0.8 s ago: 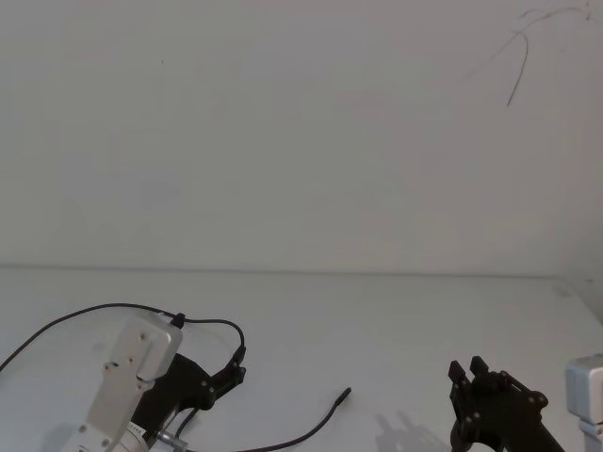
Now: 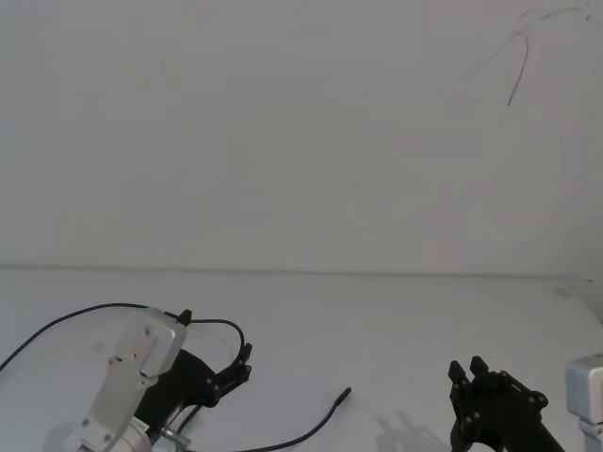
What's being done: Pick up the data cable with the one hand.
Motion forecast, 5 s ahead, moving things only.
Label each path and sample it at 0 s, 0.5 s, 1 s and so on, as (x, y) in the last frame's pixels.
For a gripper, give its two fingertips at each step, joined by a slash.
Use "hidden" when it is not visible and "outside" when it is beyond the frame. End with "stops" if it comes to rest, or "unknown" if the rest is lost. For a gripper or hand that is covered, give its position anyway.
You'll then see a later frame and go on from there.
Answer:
robot's left gripper: (192, 311)/(249, 346) (223, 306)/(275, 349) (259, 317)/(300, 371) (289, 354)/(315, 419) (294, 403)/outside (288, 417)/outside (282, 419)/outside (281, 422)/outside (282, 434)/outside (281, 442)/(282, 447) (287, 440)/(288, 446)

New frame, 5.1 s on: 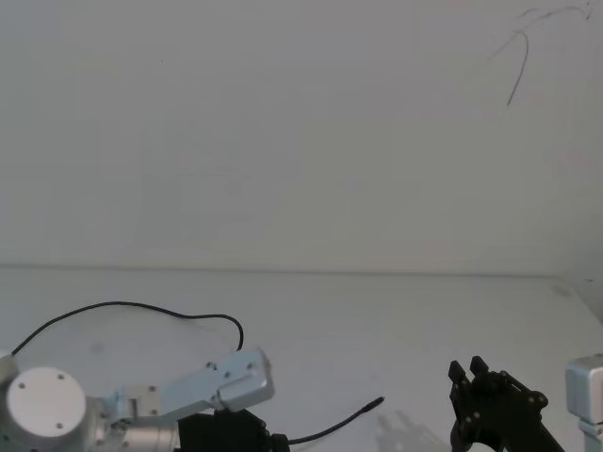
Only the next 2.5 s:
black data cable: (203, 367) (211, 386) (207, 394) stops
robot's left gripper: (288, 442)/(289, 448) outside outside outside stops
robot's right gripper: (453, 365)/(469, 361) (453, 365)/(469, 361) (453, 362)/(469, 358) (448, 349)/(464, 346) (431, 331)/(446, 330) (426, 328)/(440, 328)

